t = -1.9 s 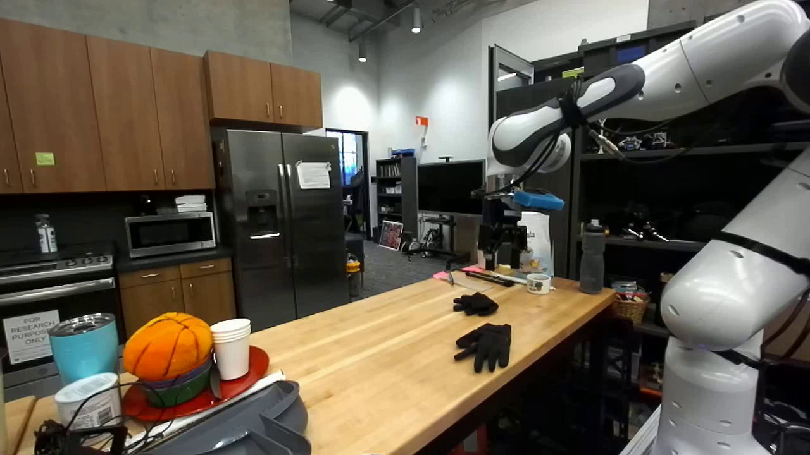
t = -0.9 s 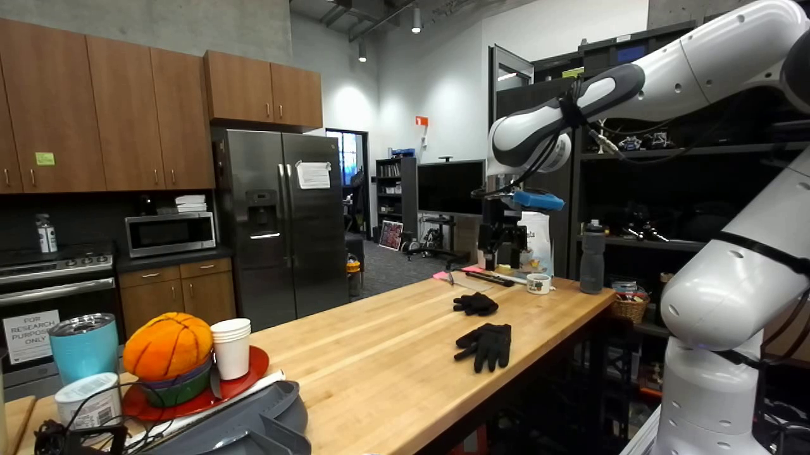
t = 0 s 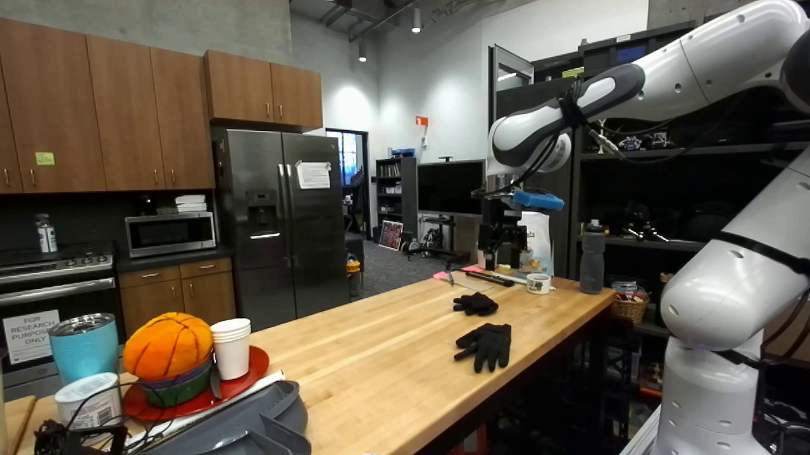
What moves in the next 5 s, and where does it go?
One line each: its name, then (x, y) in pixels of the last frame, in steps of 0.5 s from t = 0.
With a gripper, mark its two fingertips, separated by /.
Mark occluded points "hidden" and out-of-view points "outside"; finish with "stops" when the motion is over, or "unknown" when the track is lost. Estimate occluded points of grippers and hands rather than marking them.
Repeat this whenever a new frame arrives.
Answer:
gripper: (513, 271)/(490, 273) (513, 271)/(490, 273) (510, 267)/(485, 269) (503, 269)/(474, 267) (496, 286)/(467, 281) (499, 300)/(468, 294) (501, 299)/(471, 290) (501, 305)/(472, 295) (499, 306)/(472, 296) (499, 306)/(474, 294) (499, 300)/(475, 288)

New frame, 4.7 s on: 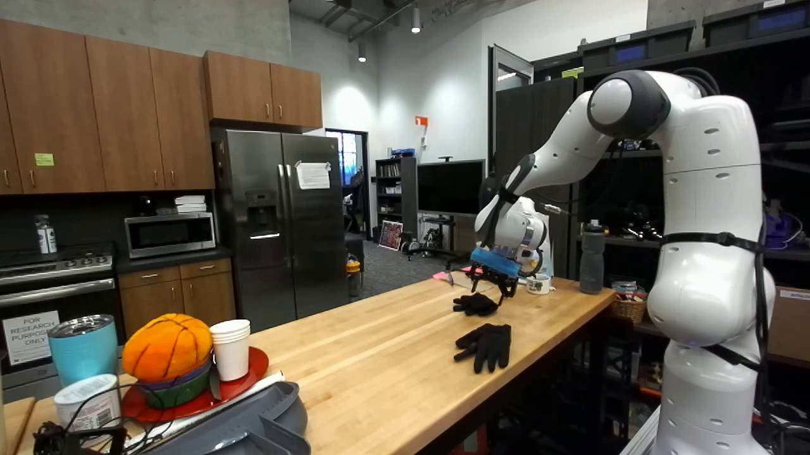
gripper: (499, 305)/(474, 293) (499, 297)/(475, 285) (492, 292)/(467, 281) (481, 292)/(456, 282) (477, 301)/(451, 292) (473, 309)/(446, 302) (481, 313)/(453, 311) (516, 292)/(490, 299) (506, 278)/(480, 285) (504, 289)/(478, 297) (503, 295)/(480, 304)

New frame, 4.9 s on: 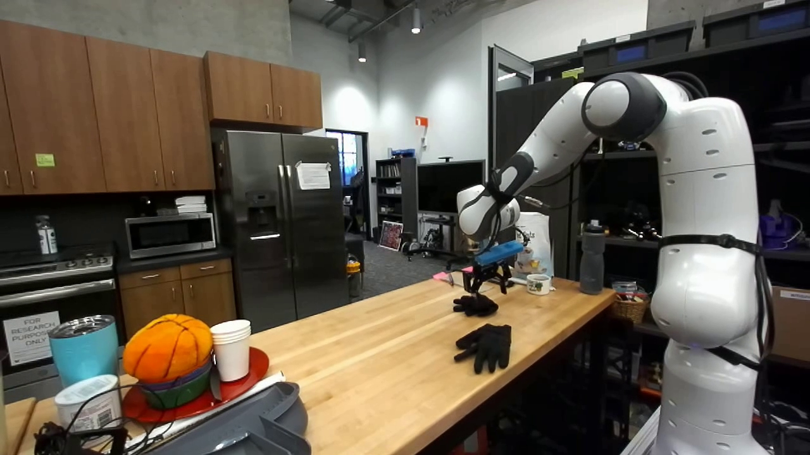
gripper: (504, 294)/(480, 303) (504, 297)/(484, 306) (511, 297)/(490, 306) (510, 297)/(488, 305) (504, 286)/(482, 294) (494, 285)/(473, 294) (489, 291)/(468, 299) (491, 298)/(473, 306) (488, 304)/(482, 307) (486, 305)/(485, 305) (476, 281)/(475, 281)

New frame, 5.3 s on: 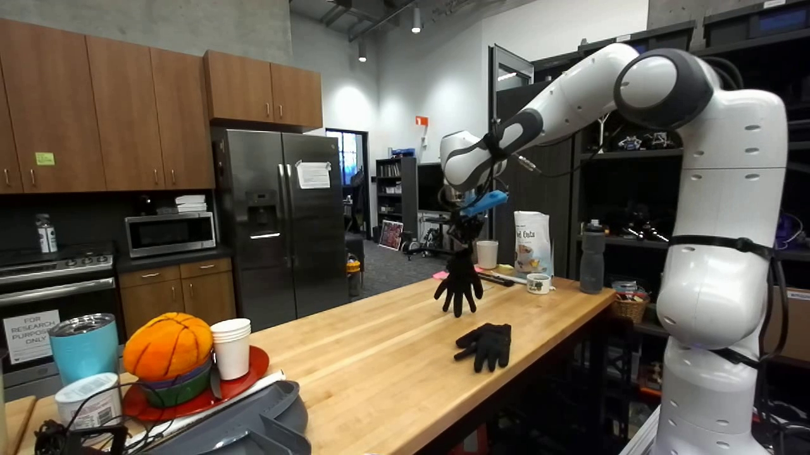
black glove: (459, 282) (459, 256) (455, 264) (452, 266) (435, 268) (445, 293) (451, 330) stops
gripper: (470, 254)/(470, 254) (468, 225)/(467, 225) (459, 232)/(459, 232) (459, 231)/(459, 231) (442, 224)/(441, 223) (451, 254)/(449, 253) (473, 320)/(457, 310) (485, 319)/(455, 308) (484, 296)/(454, 292) (488, 288)/(458, 291) (488, 289)/(461, 298)

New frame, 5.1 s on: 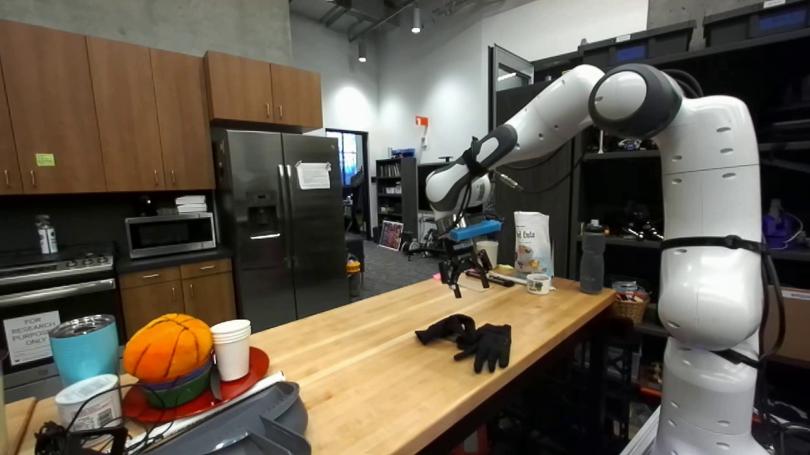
gripper: (486, 289)/(461, 298) (476, 294)/(455, 306) (473, 294)/(453, 308) (481, 296)/(461, 309) (496, 310)/(473, 322) (501, 310)/(478, 318) (499, 307)/(476, 315) (495, 307)/(472, 316) (494, 312)/(471, 321) stops

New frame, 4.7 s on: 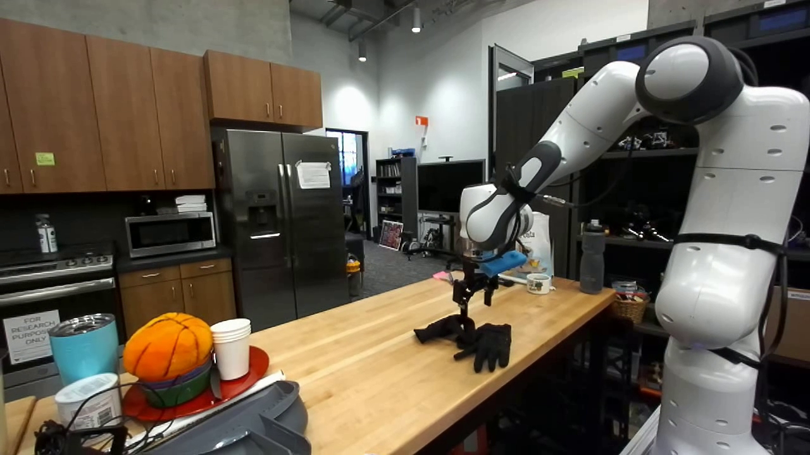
gripper: (487, 307)/(465, 317) (489, 311)/(468, 322) (491, 313)/(469, 324) (495, 322)/(479, 329) (490, 324)/(483, 328) (492, 317)/(471, 324) (494, 314)/(467, 323) (494, 315)/(467, 324) (494, 316)/(466, 325) (489, 314)/(462, 323) (486, 322)/(463, 330)

